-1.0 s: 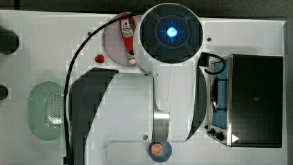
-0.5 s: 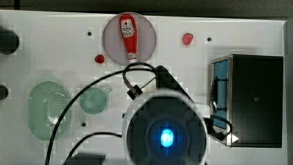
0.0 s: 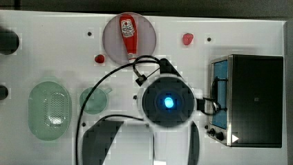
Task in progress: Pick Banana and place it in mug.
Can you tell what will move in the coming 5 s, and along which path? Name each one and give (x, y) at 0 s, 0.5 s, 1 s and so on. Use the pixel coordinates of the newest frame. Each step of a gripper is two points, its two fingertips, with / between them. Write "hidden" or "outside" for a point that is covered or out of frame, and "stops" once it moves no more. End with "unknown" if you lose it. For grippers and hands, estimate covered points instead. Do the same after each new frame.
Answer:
peeled yellow banana: hidden (149, 97) (149, 97) (149, 97) hidden hidden hidden (123, 97) (106, 102) (89, 107) (94, 105)
gripper: (164, 111)/(146, 88) (163, 118)/(148, 104) (158, 108)/(142, 99) (156, 105)/(143, 98) (157, 99)/(149, 95) (159, 96)/(149, 91) (158, 93)/(147, 88) (114, 98)/(103, 96) (84, 114)/(74, 113) (83, 111)/(73, 108) (95, 110)/(81, 103)

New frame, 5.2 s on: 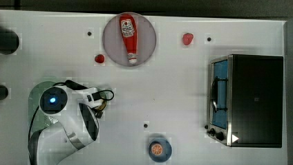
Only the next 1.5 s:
gripper: (95, 113)/(77, 104) (103, 105)/(84, 94) (137, 101)/(117, 80) (210, 123)/(196, 89)

